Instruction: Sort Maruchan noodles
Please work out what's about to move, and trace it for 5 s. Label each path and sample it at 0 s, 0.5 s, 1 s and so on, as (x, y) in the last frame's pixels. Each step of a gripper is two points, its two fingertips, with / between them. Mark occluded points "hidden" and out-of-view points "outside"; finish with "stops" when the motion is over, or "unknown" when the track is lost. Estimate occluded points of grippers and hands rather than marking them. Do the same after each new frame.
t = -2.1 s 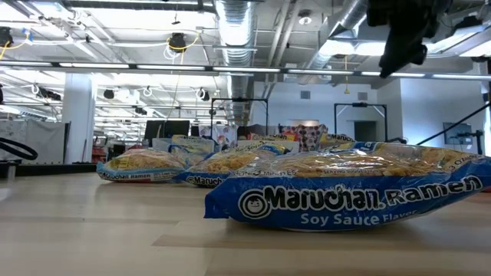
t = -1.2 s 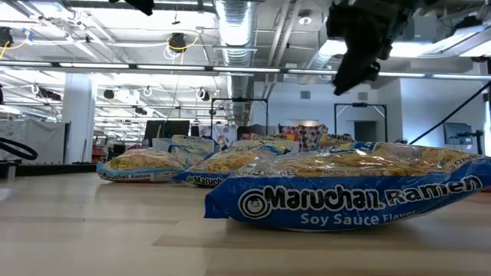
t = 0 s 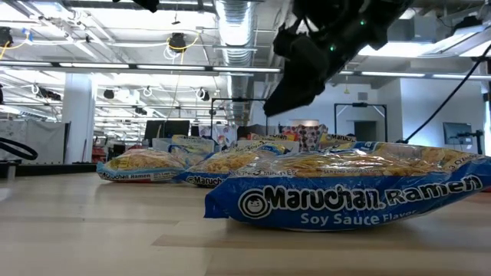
blue soy sauce ramen packet: (233, 166) (233, 166) (233, 166) (233, 167) (233, 163) (231, 162) (228, 153) (227, 146) (227, 140) (211, 106) (204, 87)
robot's left gripper: (158, 10)/(159, 4) (160, 9)/(161, 3) (160, 9)/(161, 3) (160, 9)/(161, 3) (161, 8)/(161, 2) (161, 8)/(163, 1) (160, 8)/(162, 1) (161, 10)/(164, 3) (167, 23)/(171, 13) (188, 40)/(190, 25) (195, 46)/(194, 27)
robot's right gripper: (265, 109)/(267, 115) (264, 143)/(267, 147) (265, 143)/(268, 150) (265, 143)/(270, 151) (265, 165)/(270, 170) (269, 169)/(270, 170) (253, 136)/(253, 136) (243, 118)/(243, 118) (242, 117)/(242, 117) (228, 81)/(228, 81) (222, 67)/(222, 67)

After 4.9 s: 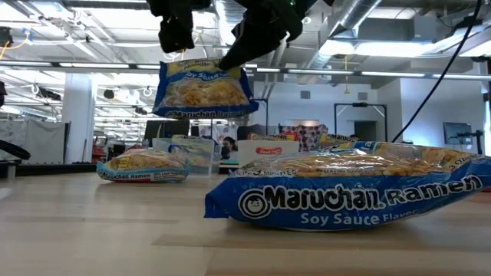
blue soy sauce ramen packet: (205, 90) (201, 75) (201, 63) (207, 56) (208, 45) (207, 39) (208, 38) (211, 38) (197, 66) (186, 91) (185, 99)
robot's left gripper: (193, 44)/(192, 26) (194, 48)/(192, 28) (190, 38)/(186, 14) (186, 40)/(183, 17) (188, 43)/(186, 20) (191, 34)/(187, 9) (196, 32)/(193, 14) (196, 23)/(196, 22) (185, 47)/(185, 47) (177, 79)/(177, 79) (180, 89)/(180, 89)
robot's right gripper: (223, 68)/(223, 68) (220, 59)/(220, 59) (218, 41)/(218, 41) (222, 30)/(222, 30) (218, 25)/(218, 25) (217, 23)/(217, 23) (214, 19)/(214, 19) (216, 21)/(216, 22) (230, 17)/(231, 18) outside outside

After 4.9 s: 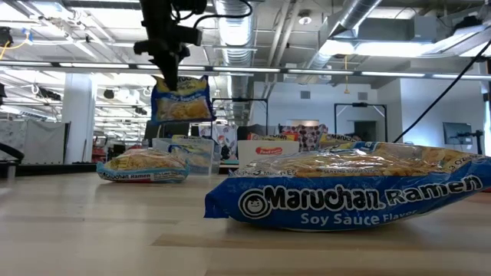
blue soy sauce ramen packet: (182, 100) (196, 97) (194, 120) (193, 126) (189, 140) (190, 144) (190, 149) stops
robot's left gripper: (175, 89)/(175, 89) (188, 88)/(188, 88) (189, 109)/(189, 109) (188, 114)/(188, 114) (184, 128)/(184, 128) (187, 137)/(187, 137) (187, 139)/(187, 139) (187, 134)/(185, 137) (189, 133)/(186, 137) (195, 119)/(194, 122) (197, 101)/(198, 103)
robot's right gripper: outside (304, 2)/(304, 7) (305, 2)/(304, 8) (305, 2)/(304, 8) outside/(306, 6) (309, 1)/(308, 7) (309, 1)/(308, 7) (309, 1)/(308, 7) (312, 4)/(311, 10) (312, 3)/(311, 10) (322, 11)/(320, 16)

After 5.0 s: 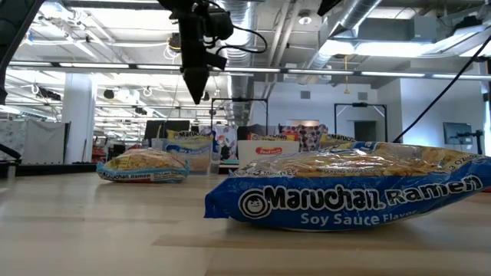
robot's left gripper: (197, 101)/(198, 103) (198, 67)/(199, 64) (190, 11)/(191, 5) (167, 24)/(169, 18) (171, 23)/(172, 15) (172, 27)/(173, 19) (174, 30)/(175, 23) stops
robot's right gripper: (322, 11)/(320, 16) (355, 43)/(351, 46) (372, 63)/(370, 68) (368, 68)/(365, 76) (354, 67)/(349, 75) (321, 96)/(314, 98) (302, 135)/(299, 134) (301, 166)/(299, 162) (302, 176)/(301, 175) (302, 159)/(302, 159) (312, 116)/(312, 116)

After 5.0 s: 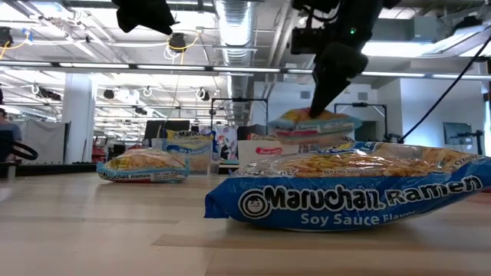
light blue ramen packet: (315, 127) (332, 113) (345, 112) (346, 134) (344, 149) (343, 153) stops
robot's left gripper: (173, 31)/(174, 24) (173, 31)/(174, 24) (173, 31)/(174, 24) (173, 31)/(174, 23) (173, 31)/(174, 23) (173, 31)/(174, 23) (173, 31)/(174, 23) (173, 31)/(174, 23) (173, 31)/(174, 23) (173, 32)/(174, 25) (179, 14)/(181, 4)
robot's right gripper: (312, 116)/(312, 116) (335, 94)/(335, 94) (350, 104)/(350, 104) (345, 122)/(345, 121) (345, 143)/(345, 143) (344, 152)/(344, 149) (341, 151)/(339, 143) (345, 147)/(342, 138) (346, 133)/(344, 124) (348, 108)/(348, 100) (343, 73)/(348, 67)

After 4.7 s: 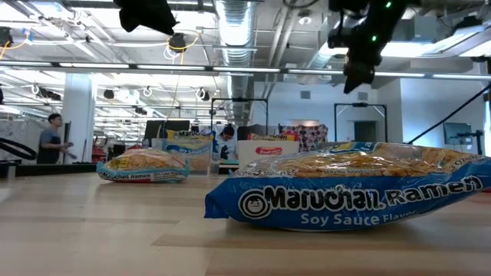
blue soy sauce ramen packet: (350, 186) (350, 186) (350, 186) (350, 186) (350, 186) (350, 186) (350, 186) (349, 185) (344, 173) (323, 171) (318, 170)
robot's left gripper: (175, 31)/(176, 25) (183, 6)/outside (215, 6)/outside (243, 41)/(244, 22) (274, 54)/(276, 31) (297, 53)/(302, 21) (315, 93)/(325, 66) (315, 154)/(327, 139) (290, 193)/(297, 194) (277, 195)/(281, 199) (286, 190)/(286, 190)
robot's right gripper: (345, 92)/(347, 85) (342, 64)/(349, 60) (340, 53)/(347, 51) (340, 52)/(347, 52) (340, 53)/(348, 52) (340, 54)/(348, 54) (344, 58)/(351, 58) stops

